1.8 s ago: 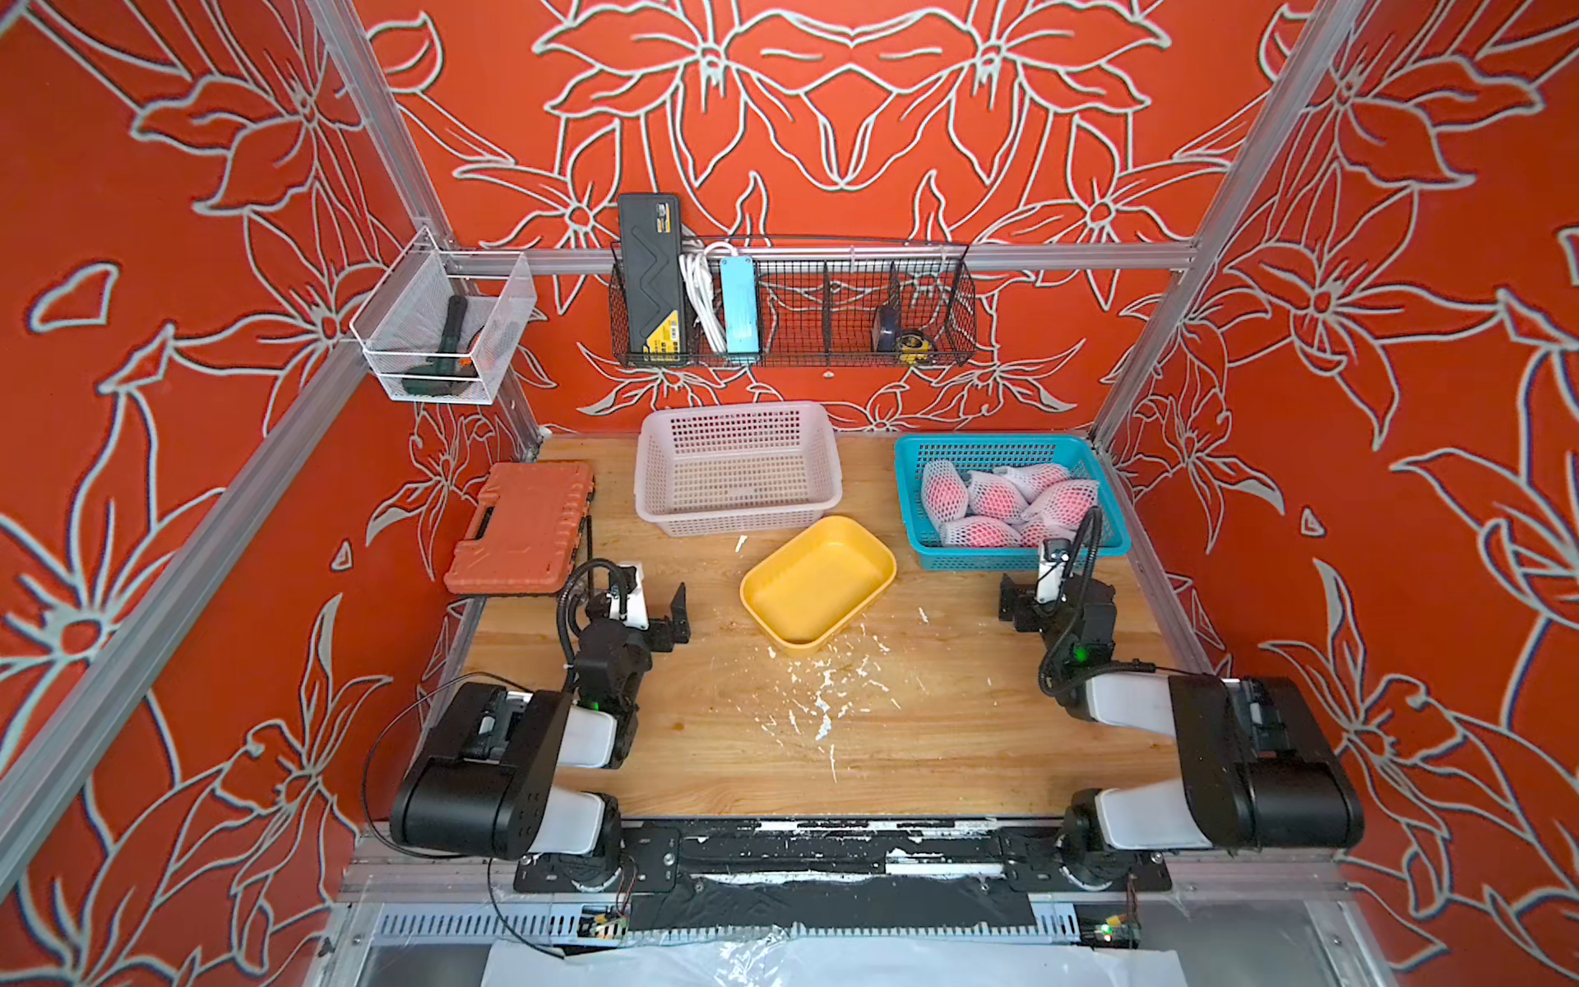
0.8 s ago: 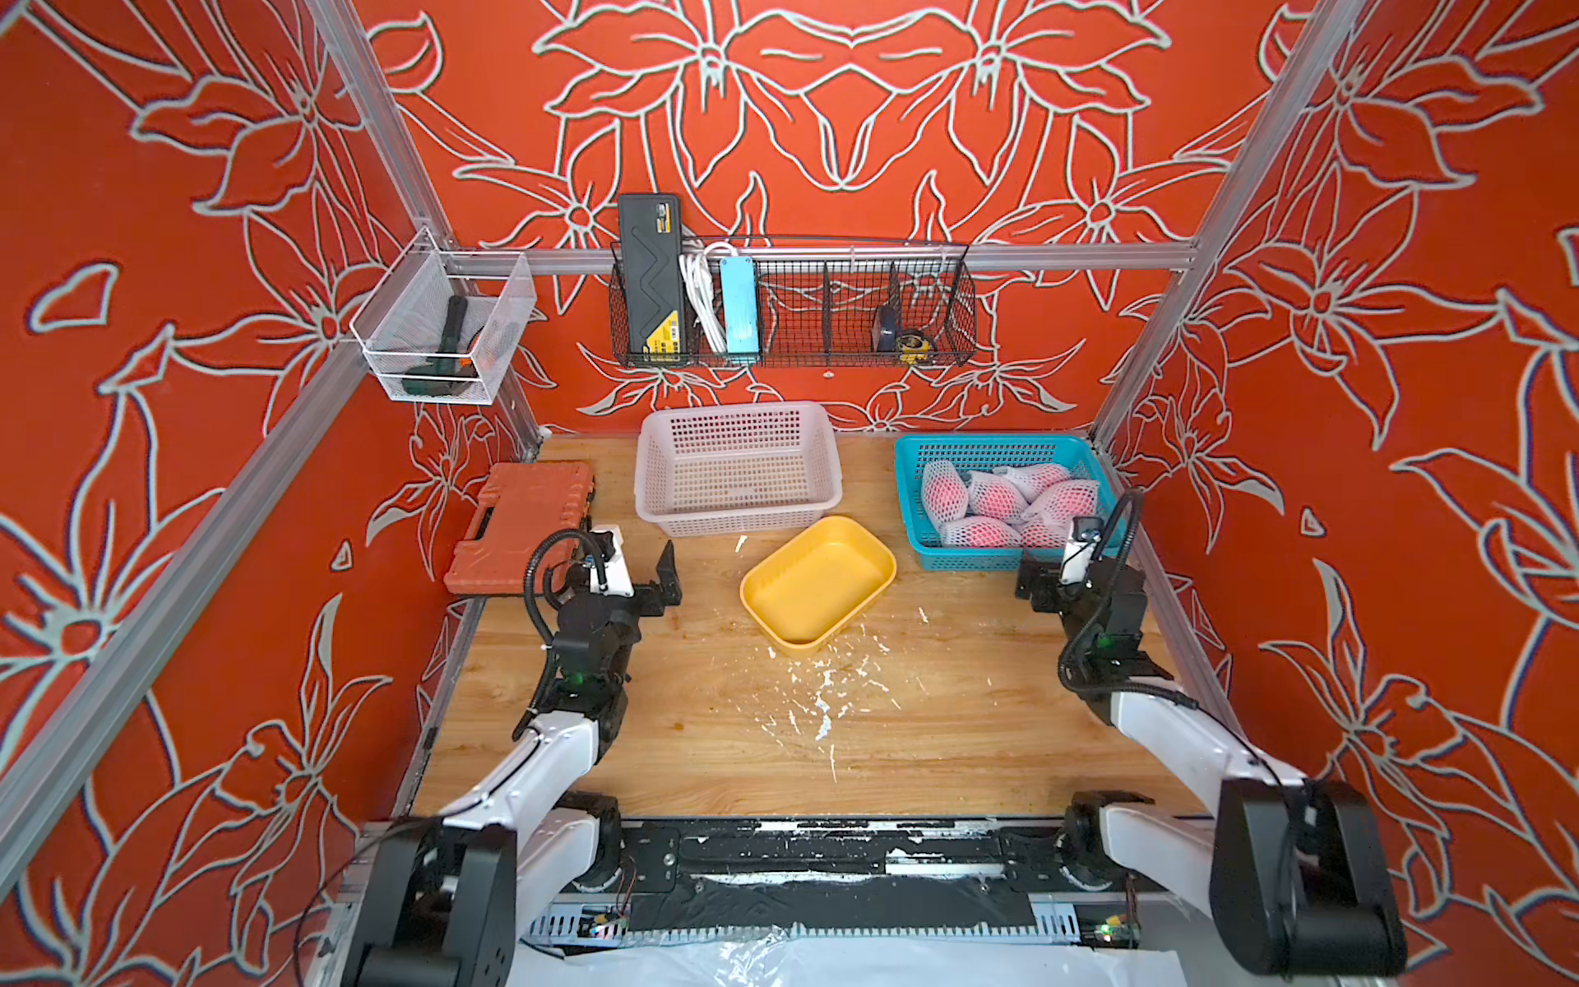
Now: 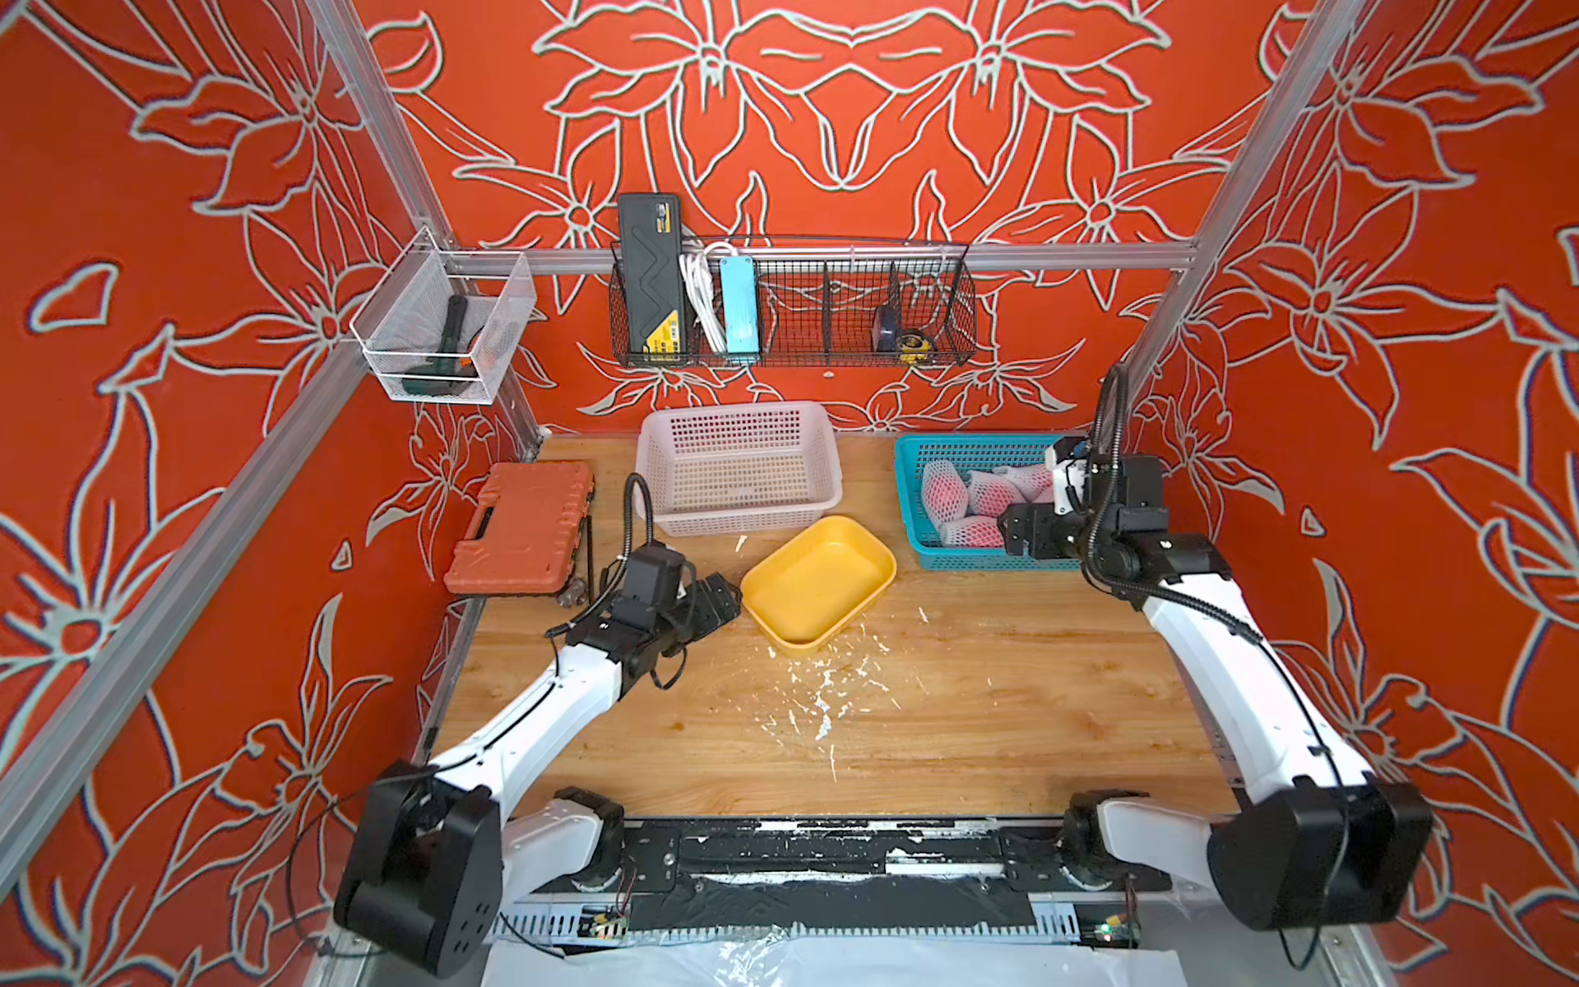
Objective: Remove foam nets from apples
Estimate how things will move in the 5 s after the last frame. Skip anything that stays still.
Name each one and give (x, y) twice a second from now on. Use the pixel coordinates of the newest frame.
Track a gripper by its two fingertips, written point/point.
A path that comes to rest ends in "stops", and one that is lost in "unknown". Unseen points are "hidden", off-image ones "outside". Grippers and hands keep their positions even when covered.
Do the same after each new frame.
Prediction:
yellow plastic tray: (817, 580) (817, 580) (828, 579) (835, 577) (836, 577) (842, 582) stops
left gripper: (720, 577)/(743, 600) (762, 585)/(777, 602) (767, 583)/(777, 595) (776, 577)/(786, 590) (781, 584)/(791, 601) (781, 591)/(791, 605) (783, 578)/(793, 589) (782, 569)/(791, 581) (774, 565)/(782, 584) (768, 563)/(776, 582) (759, 554)/(763, 577)
right gripper: (999, 523)/(1031, 506) (984, 501)/(1007, 481) (961, 484)/(978, 460) (943, 491)/(960, 464) (943, 492)/(960, 464) (945, 493)/(960, 464) (944, 493)/(959, 463) (938, 491)/(955, 463) (928, 491)/(954, 470) (926, 497)/(955, 477) (925, 507)/(960, 489)

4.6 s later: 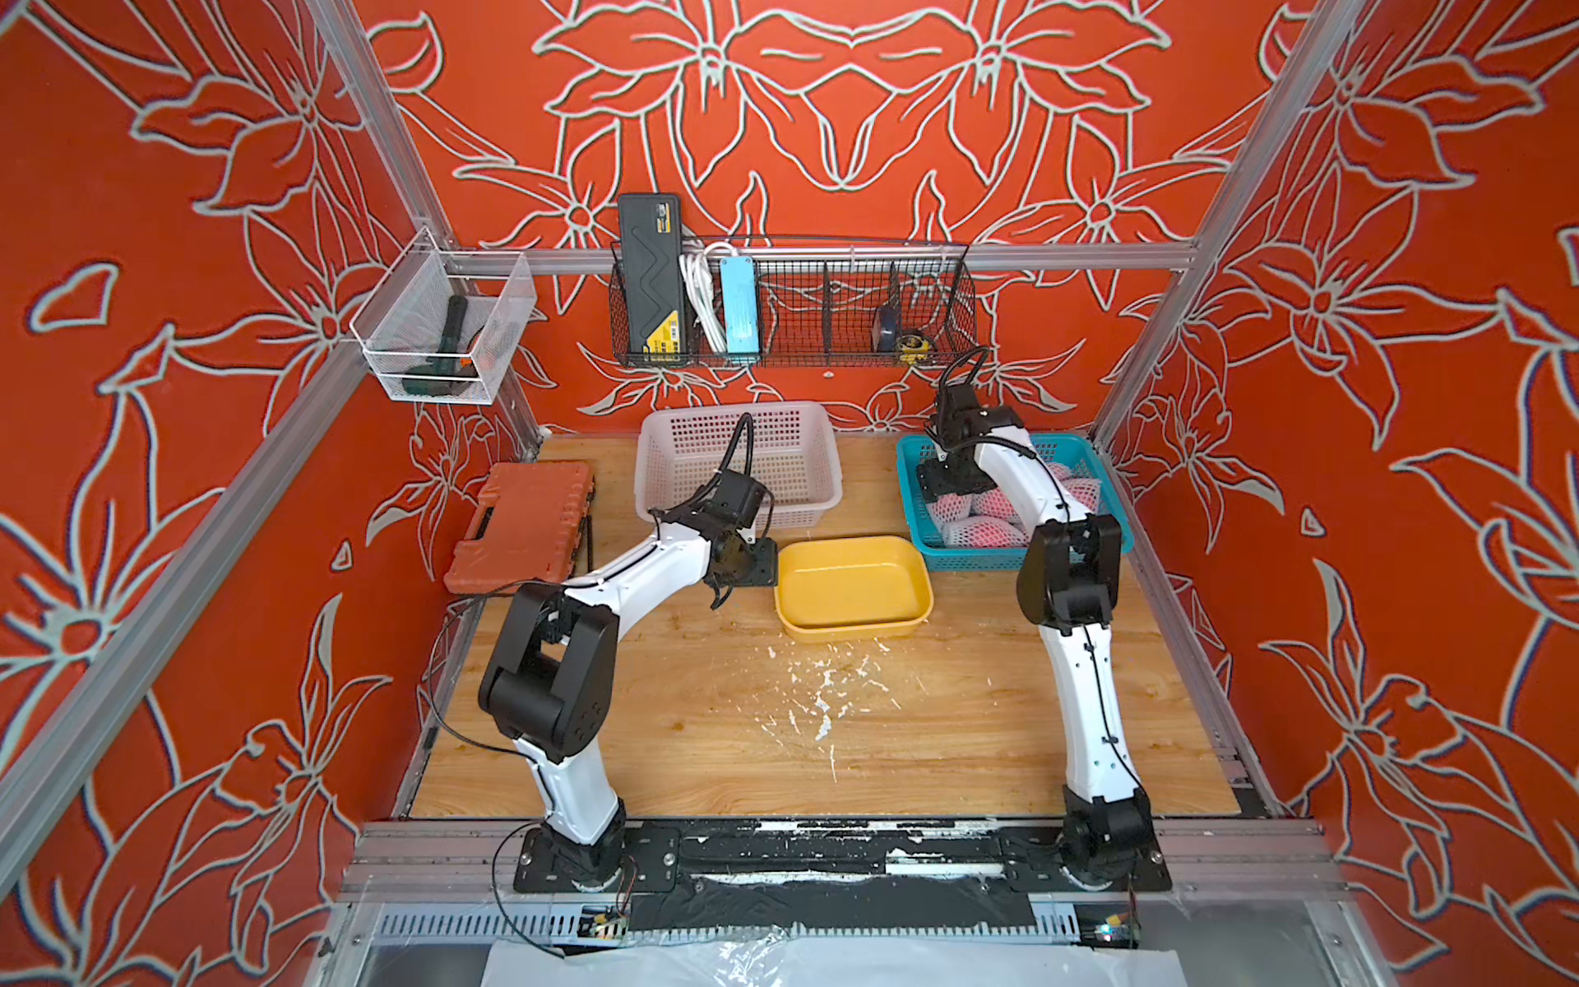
red apple: (950, 501) (950, 501) (955, 475) (933, 517) (893, 609) (865, 671) (855, 689) stops
white foam net: (950, 498) (950, 500) (955, 475) (933, 516) (893, 607) (864, 668) (851, 686) stops
left gripper: (767, 563)/(775, 582) (757, 552)/(760, 576) (752, 552)/(754, 578) (749, 570)/(751, 595) (748, 598)/(747, 619) (752, 621)/(749, 639) (763, 637)/(759, 651) (776, 658)/(771, 667) (796, 673)/(792, 681) (818, 677)/(813, 684) (829, 679)/(824, 686)
right gripper: (925, 498)/(955, 479) (925, 509)/(961, 491) (935, 483)/(967, 467) (921, 530)/(946, 506) (890, 632)/(907, 592) (871, 700)/(881, 651) (871, 716)/(874, 669) stops

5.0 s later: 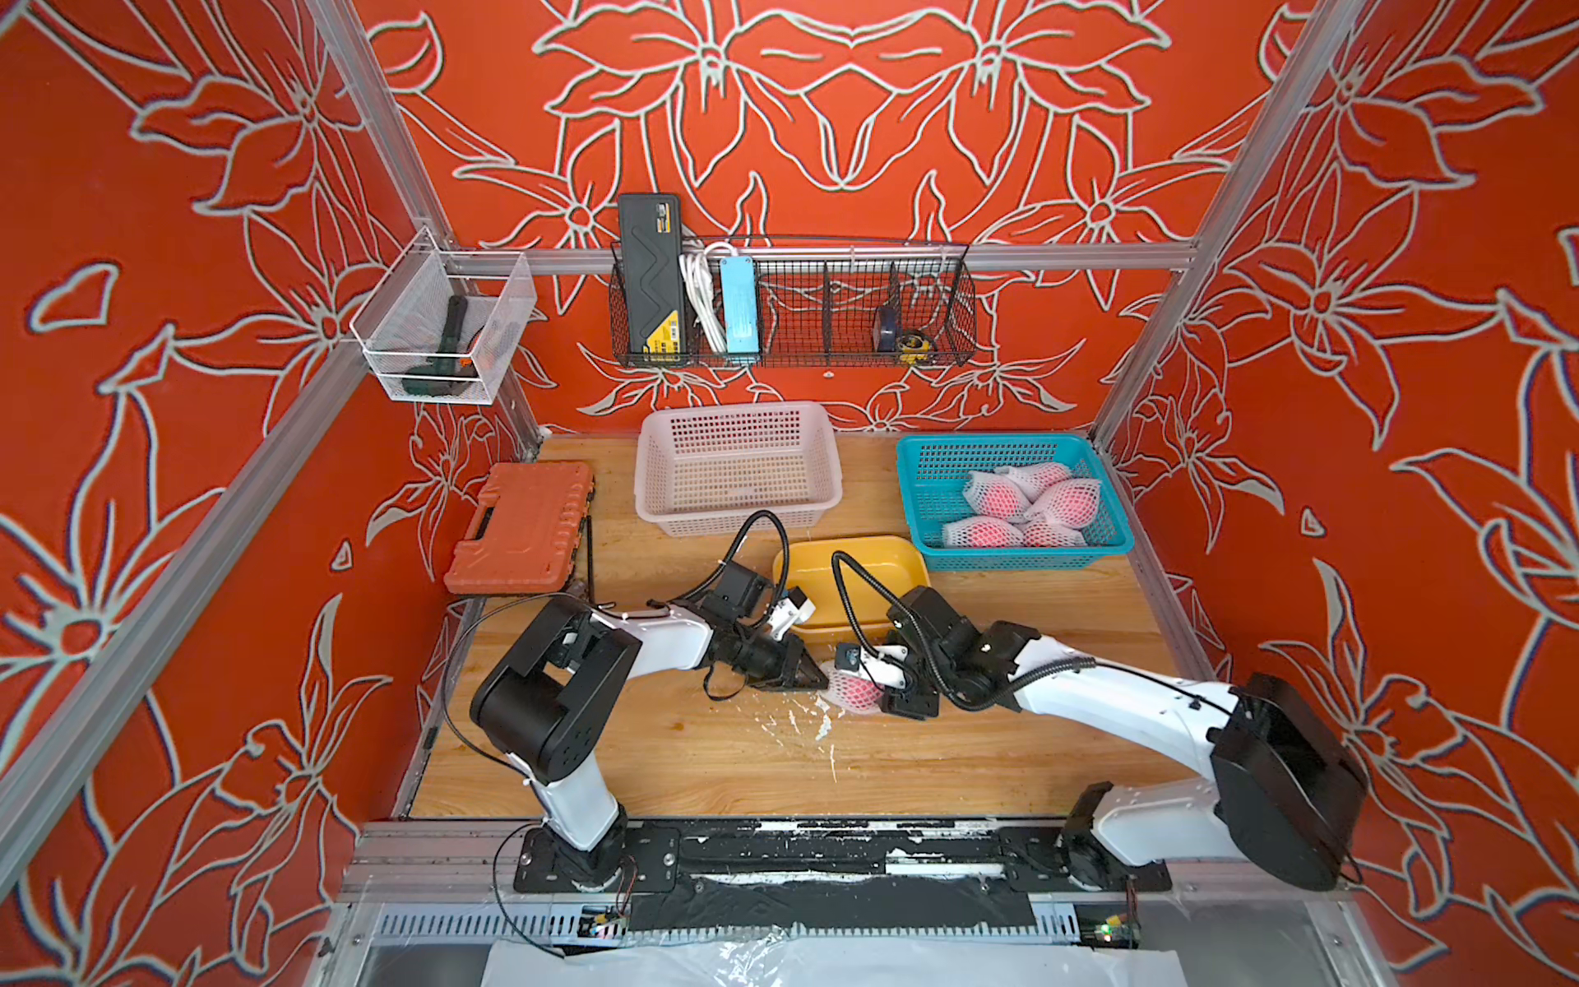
left gripper: (829, 679)/(824, 686) (824, 659)/(819, 666) (817, 669)/(812, 676) (818, 659)/(813, 667) (819, 649)/(814, 659) (797, 661)/(787, 674) (804, 681)/(789, 698) (813, 673)/(799, 687) (820, 666)/(809, 677) (825, 665)/(815, 673) (832, 660)/(822, 668)
right gripper: (881, 711)/(876, 671) (881, 718)/(873, 671) (861, 716)/(859, 671) (861, 708)/(854, 667) (861, 701)/(849, 664) (859, 688)/(844, 659) (861, 688)/(841, 656) (856, 683)/(840, 659) (849, 680)/(839, 662) stops

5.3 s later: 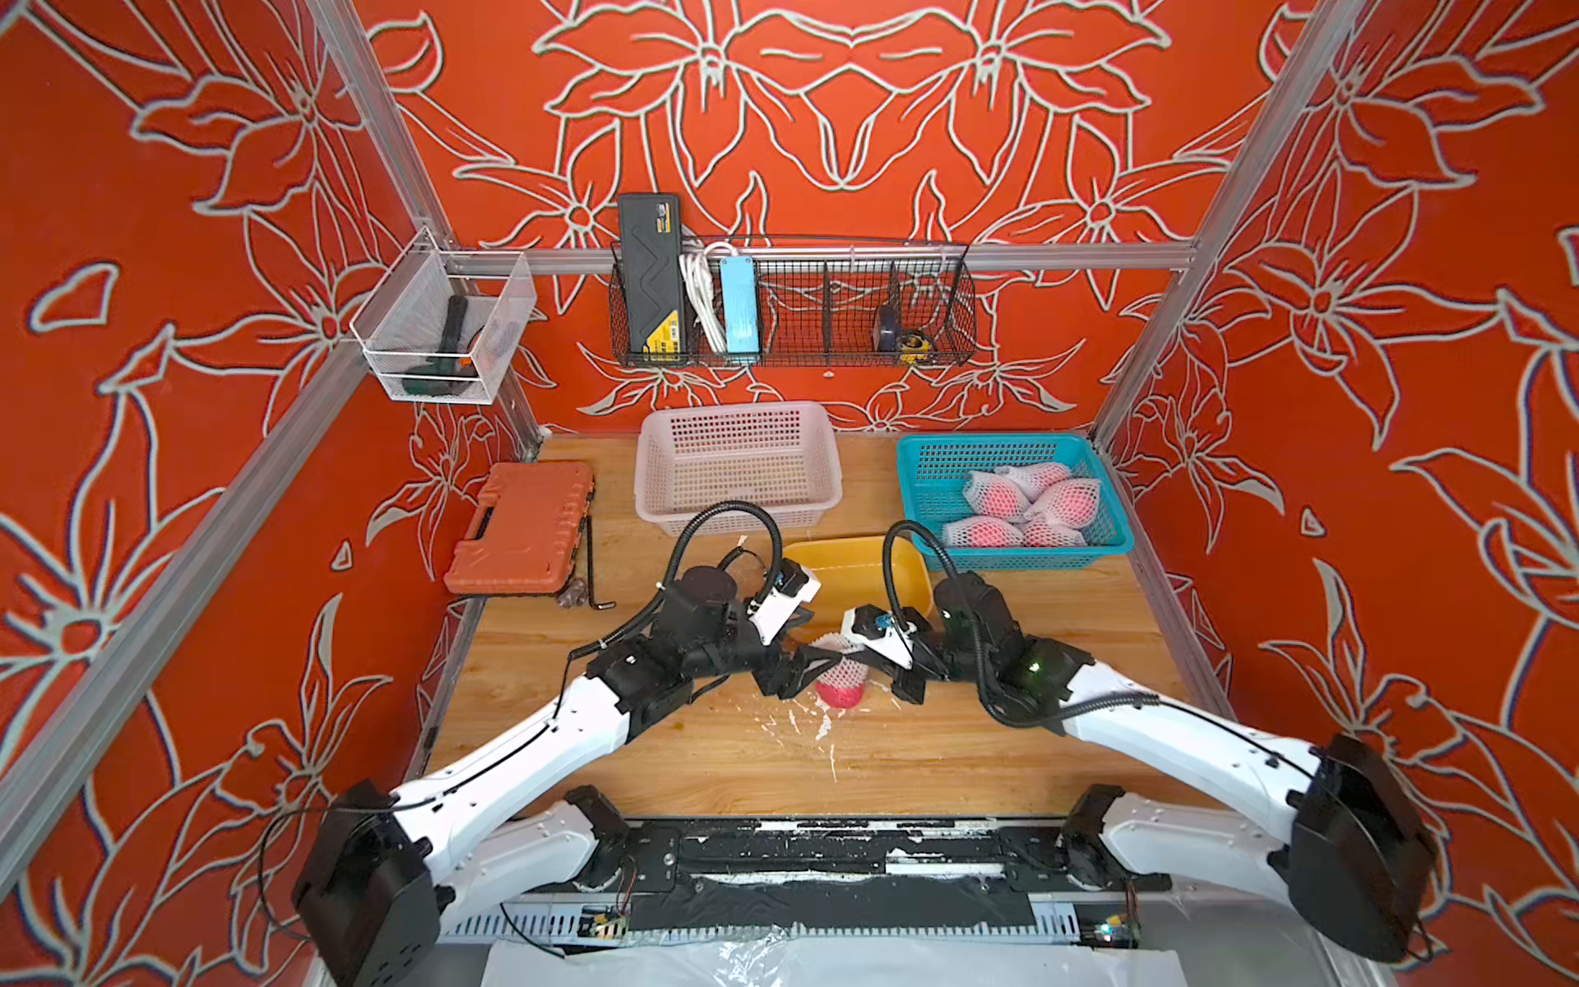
red apple: (841, 683) (841, 683) (841, 683) (841, 683) (841, 683) (841, 683) (841, 683) (840, 629) hidden hidden hidden
white foam net: (841, 661) (861, 622) (871, 589) (856, 590) (864, 602) stops
left gripper: (841, 654)/(829, 664) (821, 644)/(808, 657) (804, 642)/(792, 656) (805, 667)/(791, 683) (825, 691)/(808, 720) (849, 681)/(840, 722) (852, 675)/(849, 713) (851, 618)/(847, 656) (834, 528)/(832, 563) (808, 476)/(810, 506) (789, 490)/(788, 520)
right gripper: (856, 661)/(846, 646) (864, 632)/(857, 618) (867, 608)/(861, 593) (853, 600)/(850, 584) (892, 595)/(913, 572) (950, 621)/(982, 601) (956, 636)/(990, 617) (959, 637)/(992, 617) (954, 633)/(987, 615) (946, 611)/(979, 592) (949, 557)/(978, 534)

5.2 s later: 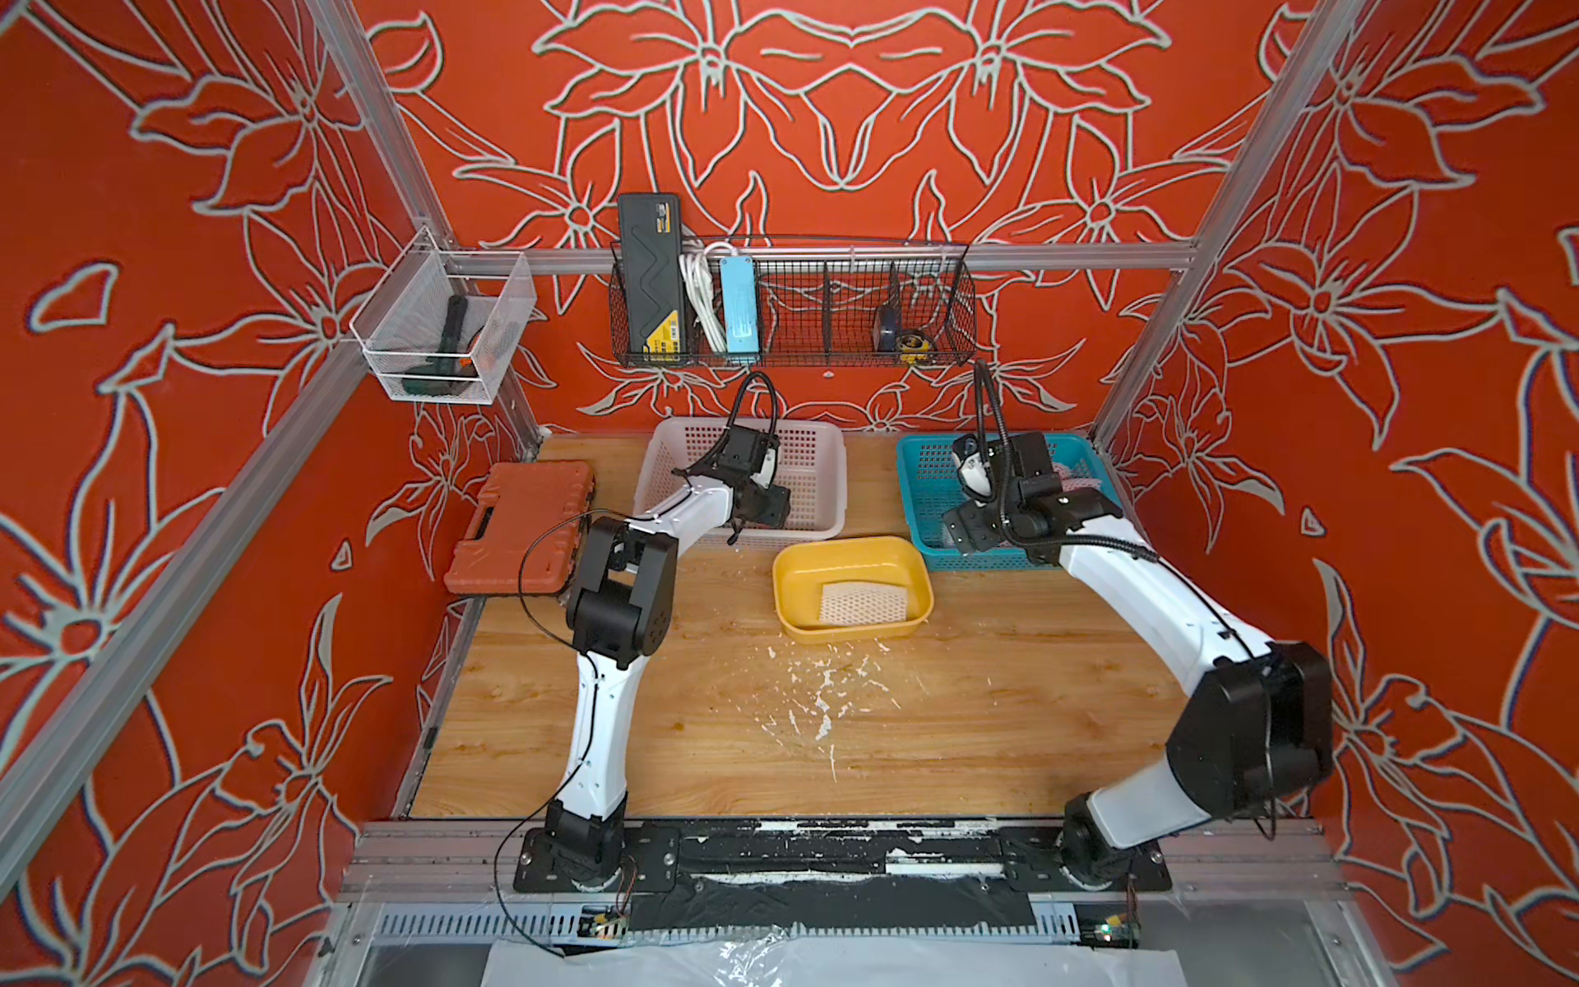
left gripper: (782, 496)/(780, 526) (790, 485)/(786, 517) stops
right gripper: (950, 535)/(977, 511) (967, 522)/(991, 497) (972, 514)/(997, 491) (964, 506)/(994, 484) (958, 498)/(989, 477) (955, 489)/(984, 470) (967, 500)/(996, 479) (968, 503)/(999, 481) (970, 499)/(1001, 477) (971, 486)/(999, 465) (964, 487)/(993, 467)

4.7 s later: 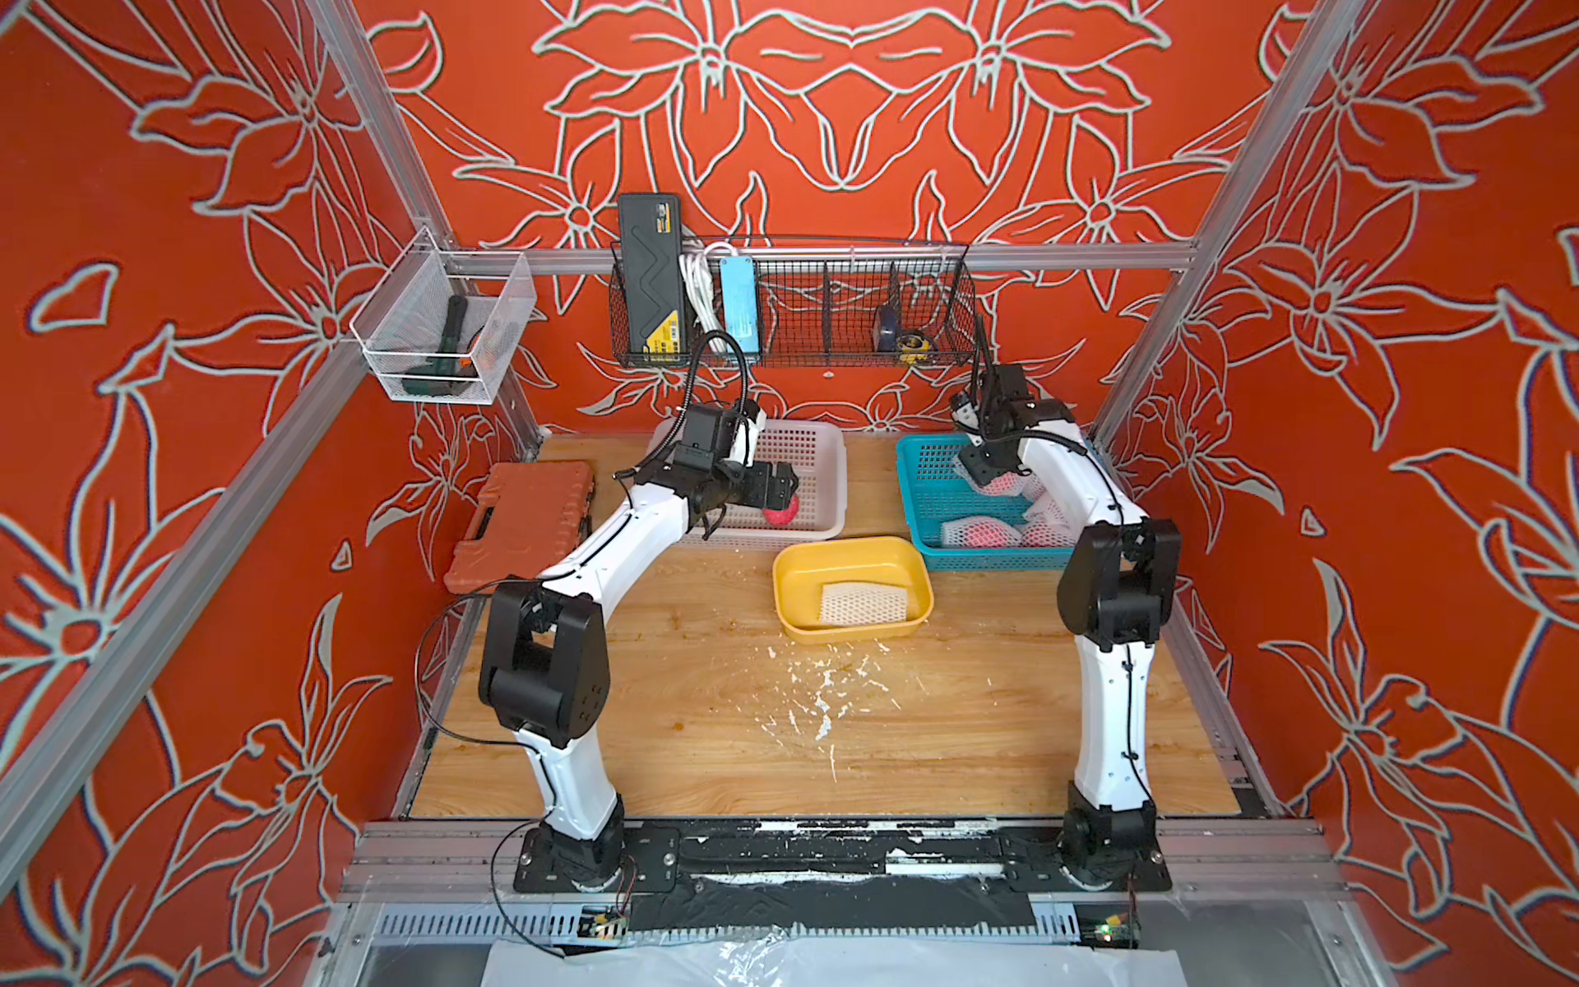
apple in foam net: (994, 474) (990, 486) (985, 498) (986, 501) (987, 489) (955, 548) (914, 625) (887, 674) (877, 686) (884, 696) (903, 706)
left gripper: (797, 471)/(789, 508) (795, 479)/(788, 516) (792, 487)/(787, 524) (796, 483)/(789, 520) (797, 481)/(789, 518) (791, 513)/(779, 551) (783, 554)/(765, 593) (777, 586)/(759, 628) (784, 615)/(761, 657) (794, 635)/(768, 677) (807, 649)/(777, 691)
right gripper: (970, 479)/(997, 459) (960, 493)/(990, 472) (949, 508)/(983, 486) (953, 511)/(986, 489) (959, 497)/(991, 475) (937, 558)/(968, 536) (909, 639)/(937, 617) (883, 687)/(912, 664) (869, 700)/(899, 678) (868, 708)/(900, 690) (876, 711)/(910, 701)

